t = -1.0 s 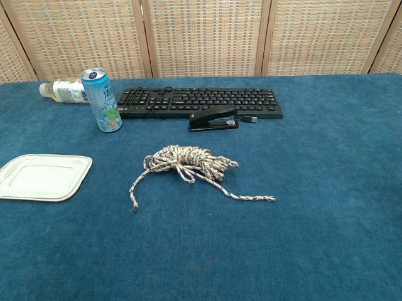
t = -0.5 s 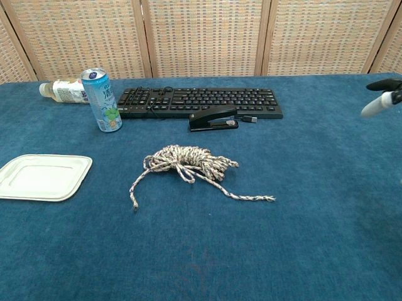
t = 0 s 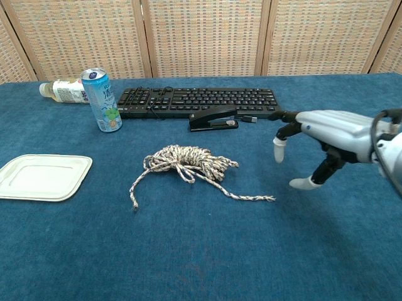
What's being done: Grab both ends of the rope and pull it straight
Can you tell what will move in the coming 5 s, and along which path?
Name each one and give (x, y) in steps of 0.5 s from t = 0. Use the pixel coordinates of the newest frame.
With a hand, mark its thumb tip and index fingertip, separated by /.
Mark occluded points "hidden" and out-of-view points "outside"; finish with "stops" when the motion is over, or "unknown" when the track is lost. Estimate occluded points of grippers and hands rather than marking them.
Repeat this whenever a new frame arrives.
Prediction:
left robot hand: outside outside outside outside outside (34, 138)/(43, 105) (118, 191)/(139, 182) (128, 199)/(144, 193) (134, 204)/(145, 200) (136, 203)/(143, 202) (138, 196)/(142, 198)
right robot hand: (290, 184)/(279, 162) (271, 196)/(265, 183) (265, 202)/(261, 193) (262, 201)/(260, 197) (258, 200)/(257, 197) (257, 199)/(256, 195) (259, 199)/(258, 195) (261, 197)/(260, 194) (263, 197)/(262, 194) (265, 197)/(264, 194) (266, 195)/(265, 192)

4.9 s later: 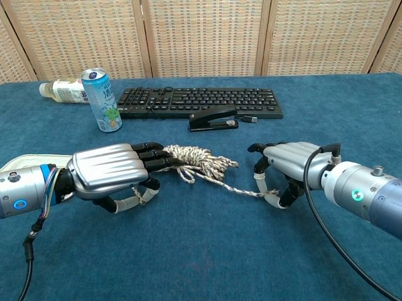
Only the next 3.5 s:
bundled speckled white rope: (191, 166) (191, 164) (192, 161) (194, 158) (194, 159) (193, 161) stops
left robot hand: (139, 199)/(143, 201) (134, 184)/(137, 185) (104, 139)/(107, 142) (65, 125)/(68, 128) (40, 126)/(46, 126) (29, 144)/(46, 124) (10, 136)/(22, 81) outside
right robot hand: (265, 196)/(264, 193) (268, 190)/(268, 187) (291, 172)/(290, 168) (335, 154)/(333, 151) (366, 151)/(362, 144) (373, 162)/(359, 138) (382, 149)/(355, 87) outside

